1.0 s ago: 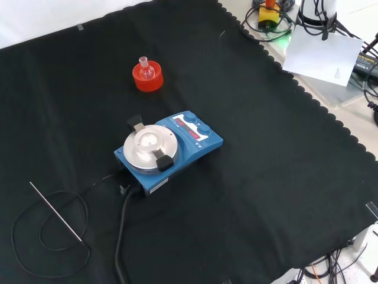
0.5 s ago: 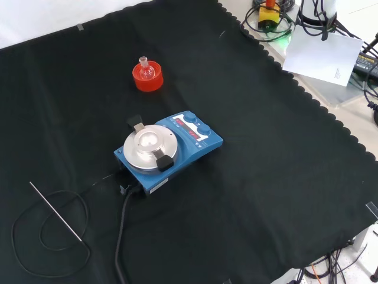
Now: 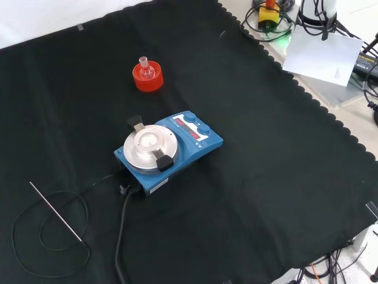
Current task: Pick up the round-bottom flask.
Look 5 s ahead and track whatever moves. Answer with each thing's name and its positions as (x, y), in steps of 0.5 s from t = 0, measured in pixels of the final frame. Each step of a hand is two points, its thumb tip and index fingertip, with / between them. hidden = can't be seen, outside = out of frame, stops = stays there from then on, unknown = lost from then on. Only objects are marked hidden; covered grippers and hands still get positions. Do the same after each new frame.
white five-fingered robot hand: outside outside outside (157, 28)/(126, 21) (156, 35)/(125, 27) (154, 43)/(122, 34) (152, 52)/(122, 45) (152, 59)/(123, 52) (154, 63)/(127, 57) (154, 64)/(129, 59) (152, 64)/(129, 59)

